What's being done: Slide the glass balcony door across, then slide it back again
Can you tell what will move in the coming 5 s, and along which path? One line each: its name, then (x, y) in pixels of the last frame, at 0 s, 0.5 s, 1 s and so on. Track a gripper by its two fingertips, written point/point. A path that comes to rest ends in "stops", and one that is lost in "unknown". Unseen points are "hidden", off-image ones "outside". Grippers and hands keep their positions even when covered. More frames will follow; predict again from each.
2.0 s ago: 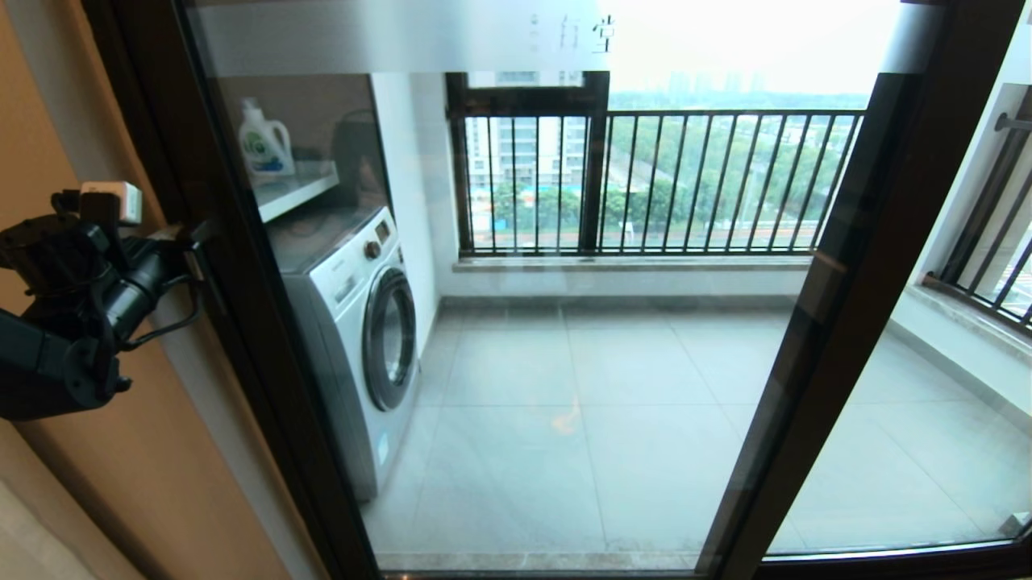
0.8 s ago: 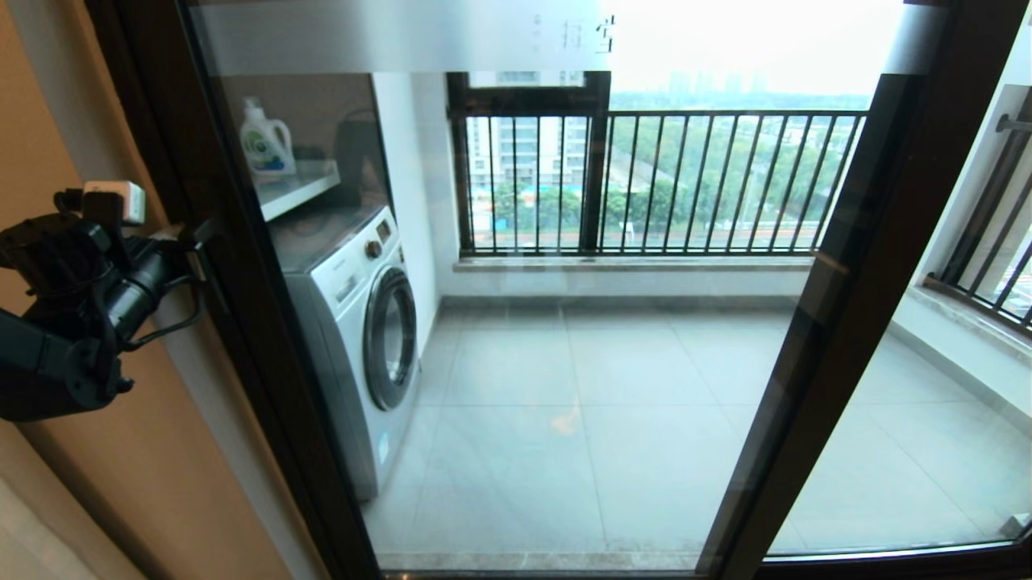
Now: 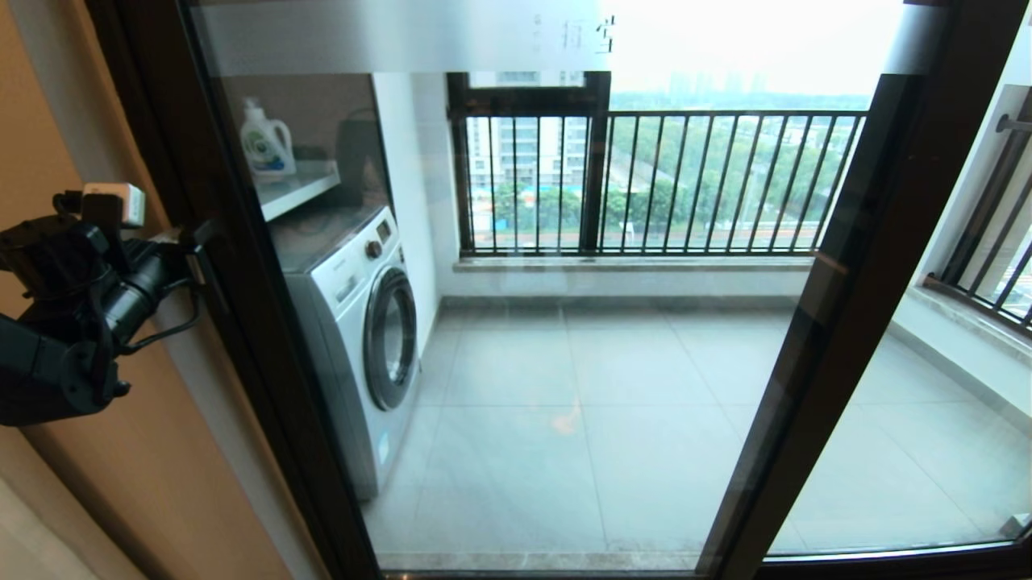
dark-framed sliding glass door: (555, 264) (555, 264) (555, 264) (569, 265) (612, 267) (659, 270) (680, 273) (691, 274) (692, 274) (698, 275) (716, 278)
left gripper: (208, 230)/(208, 240) (208, 230)/(208, 240) (208, 230)/(208, 240) (221, 228)/(221, 237) (258, 224)/(258, 234) (280, 223)/(282, 231) (301, 212)/(303, 220) (323, 205)/(324, 213) (347, 209)/(348, 217) (357, 205)/(359, 214) (390, 208)/(391, 217)

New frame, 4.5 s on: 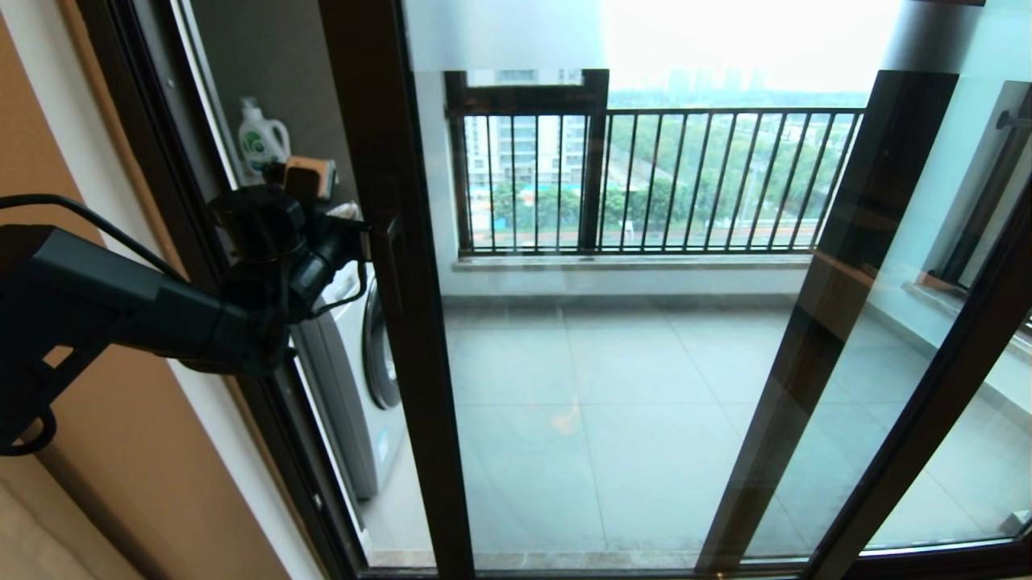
dark-framed sliding glass door: (698, 275) (718, 278) (737, 280) (747, 282) (758, 283) (768, 285) (777, 286) (786, 287) (796, 289) stops
left gripper: (358, 205)/(360, 214) (392, 208)/(393, 217) (426, 211)/(427, 221) (445, 213)/(446, 222) (464, 214)/(465, 224) (483, 213)/(485, 223) (504, 212)/(505, 221) (522, 211)/(524, 221) (544, 214)/(545, 224) (553, 216)/(555, 226) (496, 219)/(497, 228)

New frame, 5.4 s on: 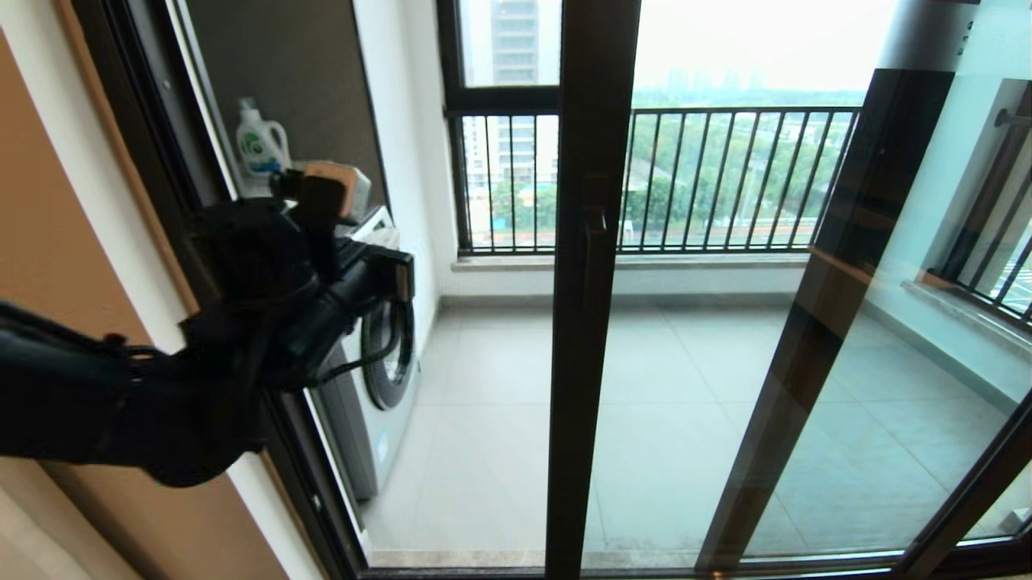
left gripper: (392, 226)/(393, 235) (171, 327)/(176, 336) outside outside outside outside outside outside outside outside outside

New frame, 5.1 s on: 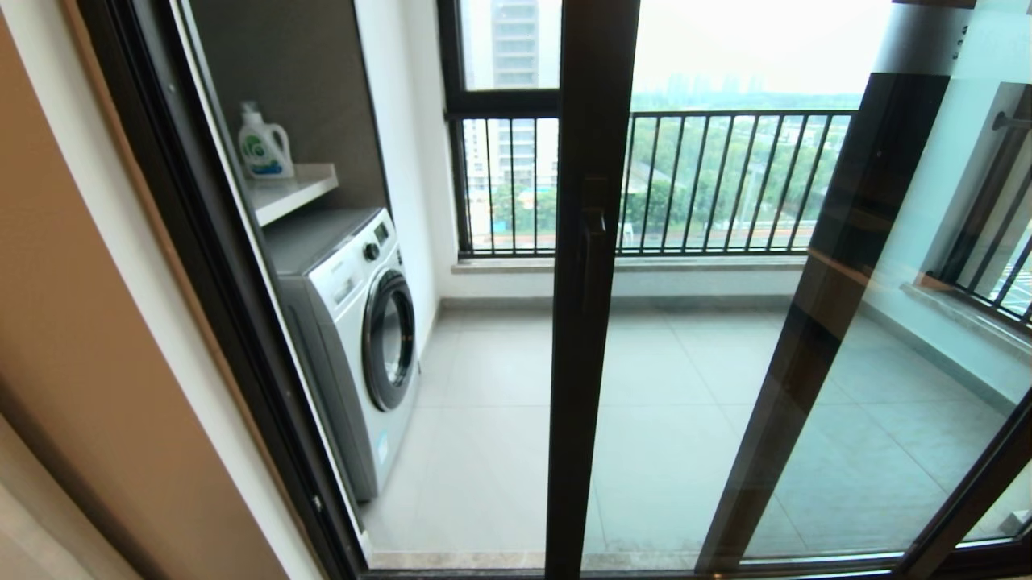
right gripper: outside outside outside outside outside (781, 264)/(784, 253) (619, 229)/(622, 221) (592, 236)/(596, 228) (574, 237)/(578, 229) stops

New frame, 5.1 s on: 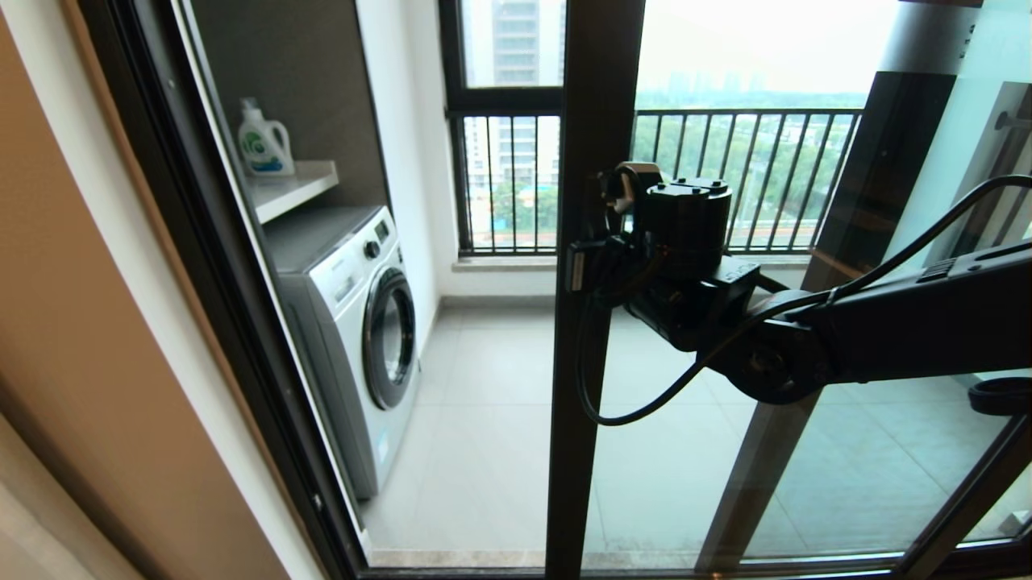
dark-framed sliding glass door: (805, 290) (809, 291) (820, 294) (834, 296) (843, 298) (846, 298) (851, 299) (858, 301) (869, 303) (877, 305) (883, 307)
right gripper: (582, 240)/(585, 232) (589, 239)/(592, 231) (611, 237)/(614, 228) (637, 234)/(640, 226) (657, 237)/(660, 229) (664, 241)/(668, 233) (677, 239)/(680, 231) (693, 234)/(697, 226) (717, 233)/(720, 224) (735, 231)/(738, 223) (748, 230)/(752, 222)

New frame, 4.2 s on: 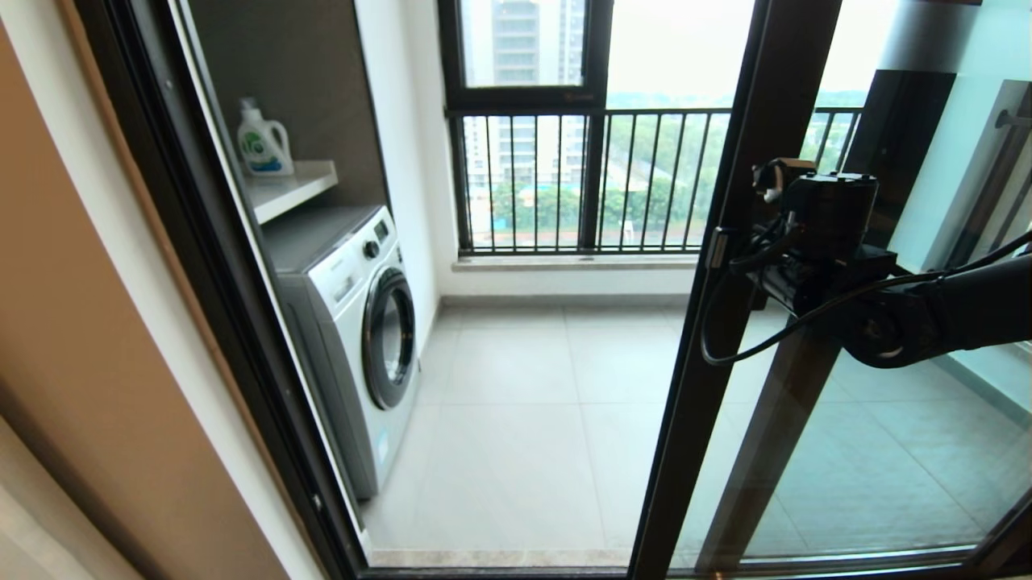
dark-framed sliding glass door: (874, 304) (879, 306) (885, 308) (891, 309) (894, 310) (896, 311) (900, 312) (909, 314) (916, 317) stops
right gripper: (727, 232)/(730, 224) (740, 231)/(744, 223) (754, 230)/(757, 222) (767, 228)/(770, 220) (776, 227)/(779, 219) (779, 227)/(783, 219) (788, 227)/(791, 219) (805, 226)/(809, 218) (819, 224)/(822, 216) stops

